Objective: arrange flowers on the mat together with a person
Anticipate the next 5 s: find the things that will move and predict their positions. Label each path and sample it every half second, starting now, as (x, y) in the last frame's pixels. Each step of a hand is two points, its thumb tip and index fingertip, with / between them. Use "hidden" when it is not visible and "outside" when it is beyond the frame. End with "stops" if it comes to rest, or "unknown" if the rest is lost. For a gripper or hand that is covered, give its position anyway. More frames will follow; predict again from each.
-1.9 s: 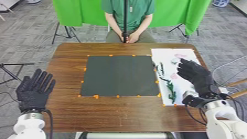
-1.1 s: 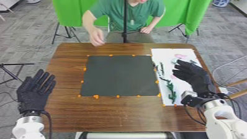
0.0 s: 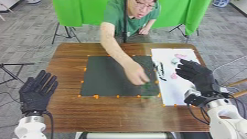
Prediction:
bright green leafy sprig: (147, 89) (111, 87) (98, 85) stops
yellow-green branching sprig: (202, 92) (202, 92) (202, 92) (202, 92) (202, 92) (202, 92) (202, 92) (202, 93) (198, 93) (174, 79) (146, 75)
left robot hand: (31, 78)/(44, 71) (31, 79)/(43, 72) (30, 80)/(43, 72) (30, 80)/(43, 73) (30, 80)/(43, 73) (29, 81)/(42, 74) (28, 82)/(41, 75) (29, 83)/(42, 76) (30, 84)/(42, 76) (34, 81)/(47, 75) (39, 78)/(52, 71)
right robot hand: (192, 62)/(180, 60) (192, 63)/(180, 61) (192, 63)/(180, 61) (192, 64)/(179, 61) (193, 67)/(186, 61) (196, 81)/(201, 75) (201, 92)/(212, 85) (204, 97)/(211, 91) (202, 99)/(204, 95) (178, 82)/(183, 78) (149, 79)/(154, 73)
human hand on the left: (149, 80)/(144, 84) (115, 79)/(110, 83) (103, 77)/(96, 82) (105, 46)/(101, 51) (118, 29)/(117, 33) (125, 31)/(125, 35) (121, 31)/(119, 35) (117, 32)/(116, 35) stops
human hand on the right: (139, 31)/(140, 34) (139, 31)/(139, 34) (139, 31)/(139, 34) (139, 30)/(139, 33) (132, 30)/(132, 34) (128, 31)/(128, 36) (136, 30)/(136, 33) (140, 29)/(141, 32) stops

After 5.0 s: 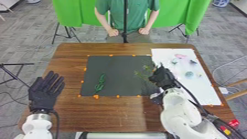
yellow-green branching sprig: (146, 75) (130, 76) (120, 82) (118, 89) (117, 88) (116, 87) (115, 86) stops
right robot hand: (149, 79)/(154, 73) (134, 80)/(141, 71) (124, 84)/(132, 72) (122, 87)/(131, 74) (124, 93)/(130, 79) (120, 93)/(126, 78) (117, 92)/(122, 77) (115, 93)/(121, 78) (114, 93)/(121, 78) (113, 93)/(121, 79) (111, 93)/(120, 79)

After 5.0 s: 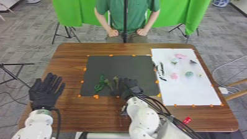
yellow-green branching sprig: (114, 86) (114, 86) (114, 86) (114, 86) (109, 86) (108, 88) (109, 89) (109, 89) (109, 88) (112, 87) (114, 86)
left robot hand: (39, 79)/(51, 73) (39, 80)/(51, 74) (40, 81)/(51, 75) (40, 81)/(52, 75) (40, 81)/(51, 76) (40, 81)/(51, 76) (39, 82)/(51, 77) (38, 83)/(50, 77) (40, 83)/(52, 78) stops
right robot hand: (111, 93)/(120, 79) (113, 92)/(124, 79) (113, 93)/(126, 78) (111, 90)/(126, 74) (108, 92)/(116, 77) (110, 88)/(117, 78) (113, 88)/(119, 79) (110, 96)/(113, 87) (104, 104)/(108, 93) (105, 102)/(112, 89) (106, 101)/(114, 88)
human hand on the left: (118, 32)/(116, 36) (118, 32)/(116, 36) (118, 32)/(116, 36) (118, 32)/(116, 36) (118, 32)/(116, 36) (118, 32)/(116, 36) (116, 33)/(115, 36) (110, 33)/(109, 37) (111, 34)/(109, 38) (112, 35)/(111, 39) (113, 36)/(111, 39)

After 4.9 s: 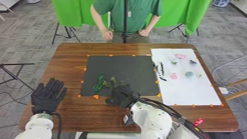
dark green forked sprig: (160, 71) (160, 71) (160, 71) (160, 71) (160, 71) (155, 74) (146, 79) (137, 84) stops
left robot hand: (41, 84)/(53, 78) (42, 84)/(53, 79) (39, 84)/(51, 79) (34, 85)/(46, 79) (29, 86)/(41, 79) (28, 86)/(40, 80) (28, 86)/(40, 80) (28, 86)/(40, 80) (28, 86)/(41, 80) (31, 87)/(42, 81) (32, 88)/(43, 81)
right robot hand: (106, 101)/(114, 88) (107, 100)/(115, 88) (122, 79)/(122, 71) (161, 61)/(159, 54) (203, 54)/(194, 52) (219, 53)/(202, 54) (224, 53)/(201, 52) (230, 53)/(200, 51) (200, 61)/(187, 58) (176, 74)/(173, 64) (171, 80)/(169, 69)
human hand on the left: (112, 36)/(110, 39) (114, 37)/(112, 41) (113, 38)/(111, 42) (105, 37)/(103, 41) (136, 54)/(134, 59) (155, 70)/(152, 76) (146, 76)/(143, 81) (137, 83)/(134, 87) (120, 51)/(116, 54) (112, 32)/(110, 36) (116, 35)/(114, 38)

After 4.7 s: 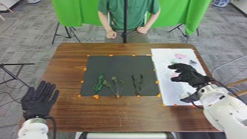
round pink flower: (174, 76) (172, 79) (169, 81) (166, 83) (161, 81) (151, 79) (135, 75) (100, 70) (90, 70) (91, 76) (91, 80)
left robot hand: (32, 88)/(43, 81) (32, 88)/(44, 81) (33, 88)/(44, 82) (33, 88)/(45, 82) (33, 89)/(45, 82) (33, 89)/(45, 83) (34, 89)/(46, 83) (40, 86)/(51, 80) (45, 80)/(57, 75) (44, 79)/(55, 73) (43, 80)/(54, 74)
right robot hand: (171, 79)/(168, 67) (171, 81)/(169, 71) (171, 82)/(169, 74) (170, 85)/(166, 77) (163, 86)/(157, 76) (153, 82)/(148, 74) (136, 77)/(132, 72) (102, 72)/(97, 66) (93, 72)/(87, 67) (94, 77)/(87, 70) (102, 75)/(94, 66)

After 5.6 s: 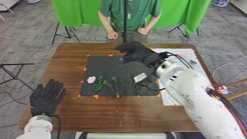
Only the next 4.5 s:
pale blue flower: hidden (189, 75) (189, 75) (189, 75) (189, 75) (181, 71) (102, 63) (100, 67) stops
left robot hand: (40, 85)/(52, 80) (33, 85)/(45, 79) (29, 83)/(41, 76) (29, 84)/(41, 77) (29, 85)/(42, 78) (29, 86)/(41, 79) stops
right robot hand: (122, 58)/(115, 48) (169, 62)/(171, 50) (186, 70)/(191, 58) (188, 69)/(192, 57) (187, 69)/(191, 58) (186, 71)/(190, 59) (185, 72)/(189, 61) (185, 73)/(188, 62) (193, 71)/(193, 61) (196, 74)/(200, 63)
human hand on the left: (117, 35)/(115, 38) (117, 35)/(115, 38) (114, 34)/(112, 37) (116, 36)/(114, 40) (180, 64)/(179, 68) (181, 69)/(179, 73) (102, 59)/(100, 64) (101, 61)/(97, 67) (120, 44)/(117, 48) (126, 39)/(125, 43)
human hand on the right: (137, 30)/(139, 33) (137, 30)/(139, 33) (138, 30)/(139, 33) (139, 29)/(140, 32) (139, 31)/(140, 34) (140, 32)/(140, 34) (138, 31)/(139, 34) (137, 31)/(138, 34) (137, 30)/(138, 34) (131, 38)/(130, 41)

